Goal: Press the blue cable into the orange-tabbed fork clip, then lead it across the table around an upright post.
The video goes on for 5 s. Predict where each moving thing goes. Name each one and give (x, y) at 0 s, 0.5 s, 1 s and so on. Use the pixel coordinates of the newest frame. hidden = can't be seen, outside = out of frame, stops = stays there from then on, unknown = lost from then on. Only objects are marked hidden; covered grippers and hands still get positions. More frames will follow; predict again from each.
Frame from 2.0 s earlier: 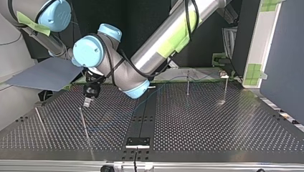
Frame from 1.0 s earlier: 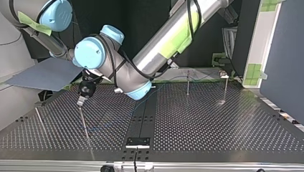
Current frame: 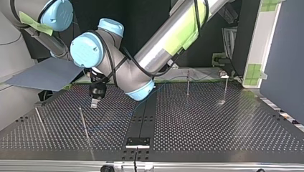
robot's left gripper: (95, 102) (99, 103) (102, 103) (102, 103) (102, 96) (95, 86) (95, 89) (92, 83) (105, 86) (115, 83) (125, 80)

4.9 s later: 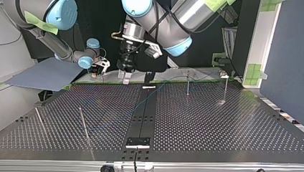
robot's left gripper: (123, 80) (133, 79) (147, 82) (159, 83) (164, 76) (167, 67) (171, 57) (172, 53) stops

